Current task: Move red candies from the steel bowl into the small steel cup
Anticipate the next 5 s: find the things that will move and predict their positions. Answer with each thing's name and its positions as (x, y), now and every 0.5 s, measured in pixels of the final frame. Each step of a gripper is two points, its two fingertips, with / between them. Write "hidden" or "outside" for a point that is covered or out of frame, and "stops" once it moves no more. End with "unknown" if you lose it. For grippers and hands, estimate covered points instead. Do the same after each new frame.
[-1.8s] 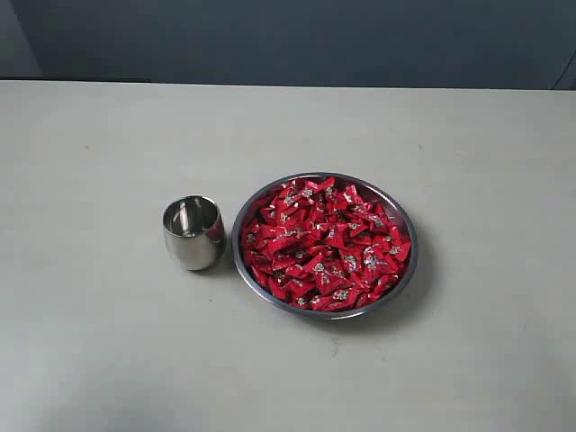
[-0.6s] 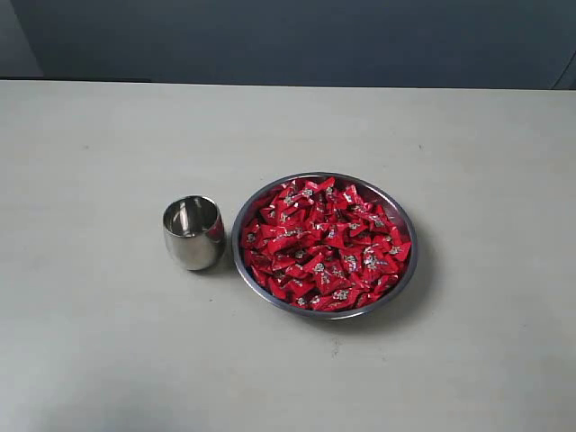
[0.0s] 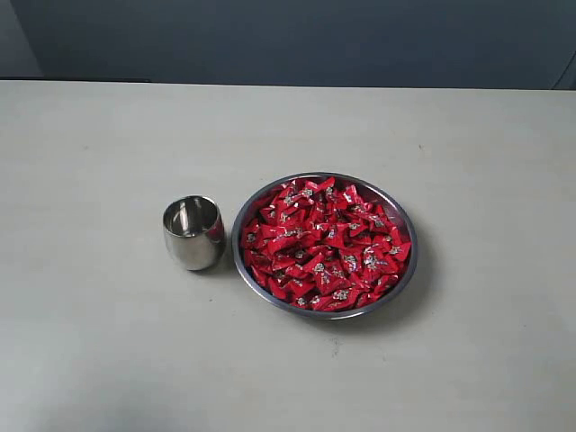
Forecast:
robot's right gripper: outside outside (467, 31)/(467, 31) (362, 176)/(362, 176) (293, 218)/(293, 218) (266, 212)/(289, 196) (267, 224)/(292, 212) (260, 263)/(283, 247) (266, 260)/(288, 244) (266, 262)/(288, 246) (272, 257)/(282, 251)

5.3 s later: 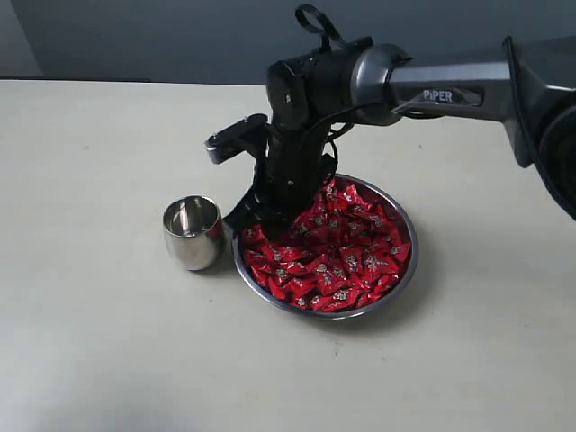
red wrapped candy: hidden (276, 218) (284, 203) (229, 149) (203, 174) (182, 198) (188, 223) (190, 235) stops
robot's right gripper: (264, 241)/(274, 234) (271, 218)/(281, 211) (287, 211)/(296, 204) (225, 162)/(236, 157) (172, 189)/(184, 183) (184, 213)/(195, 205) (179, 223)/(201, 207) (236, 144)/(236, 144) (307, 158)/(307, 158) (335, 190)/(335, 190) (353, 216)/(353, 216)

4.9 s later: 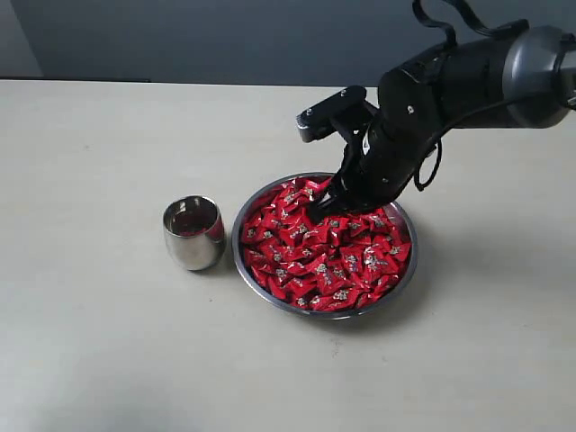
red wrapped candy: (363, 219) (363, 219) (363, 219) hidden hidden hidden (370, 214) (323, 169) (273, 172) (226, 190) hidden
robot's right gripper: (351, 211)/(351, 211) (373, 218)/(373, 218) (358, 221)/(382, 206) (361, 236)/(383, 223) (362, 236)/(382, 223) (363, 237)/(380, 226) (370, 233)/(378, 228) (330, 169)/(339, 164) (216, 136)/(225, 132) (174, 205)/(182, 201) (172, 216)/(191, 205)

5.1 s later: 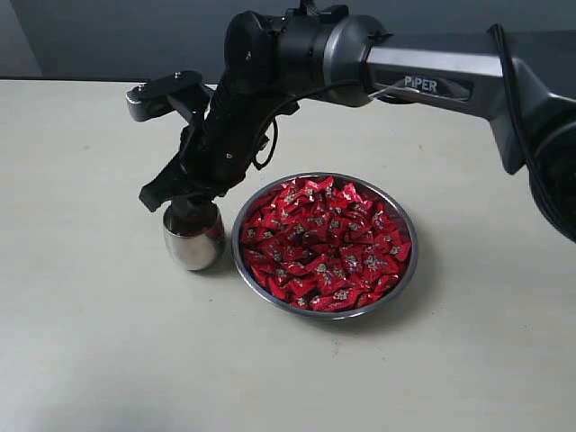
robot's right gripper: (170, 217)/(193, 204) (169, 217)/(194, 203) (175, 218)/(202, 201) (173, 219)/(204, 199) (217, 153)/(217, 153) (343, 145)/(343, 145) (373, 190)/(373, 190) (333, 210)/(354, 208) (326, 215)/(347, 214) (327, 218)/(348, 217) (334, 218)/(356, 217)

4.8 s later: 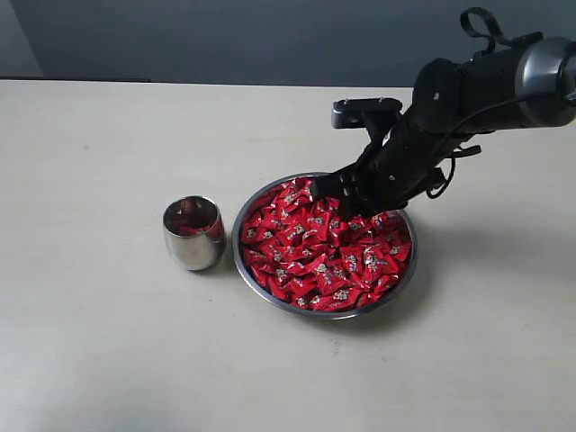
red wrapped candy: (337, 231) (339, 236) (337, 235) (337, 170) (257, 127) (201, 178) (196, 224) (197, 231) stops
robot's right gripper: (338, 219)/(359, 216) (330, 228)/(352, 228) (335, 226)/(335, 226) (339, 167)/(339, 167) (264, 113)/(265, 113) (187, 173)/(187, 173) (189, 189)/(195, 186) (194, 124)/(195, 124) (306, 126)/(306, 126) (340, 255)/(341, 254) (301, 277)/(325, 263)

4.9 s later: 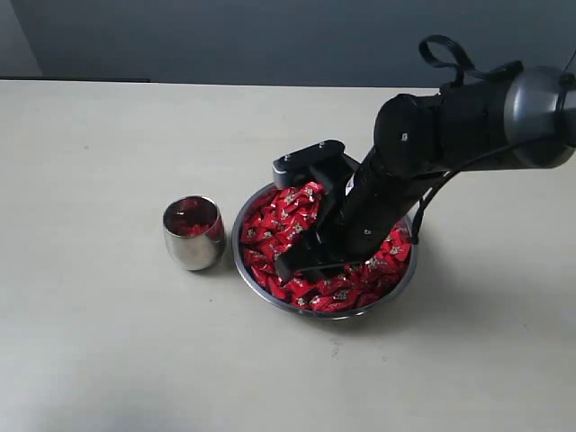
red wrapped candy: (327, 280) (327, 281) (327, 281) (328, 280) (323, 252) (289, 196) (232, 185) (196, 195) (199, 214) (201, 222) (201, 223)
robot's right gripper: (301, 282)/(325, 269) (308, 283)/(331, 268) (308, 287)/(330, 271) (309, 282)/(321, 274) (308, 264)/(319, 256) (289, 192)/(301, 186) (170, 183)/(182, 176) (176, 204)/(188, 196) (174, 214)/(190, 200) (191, 202)/(193, 200) (243, 142)/(243, 142)

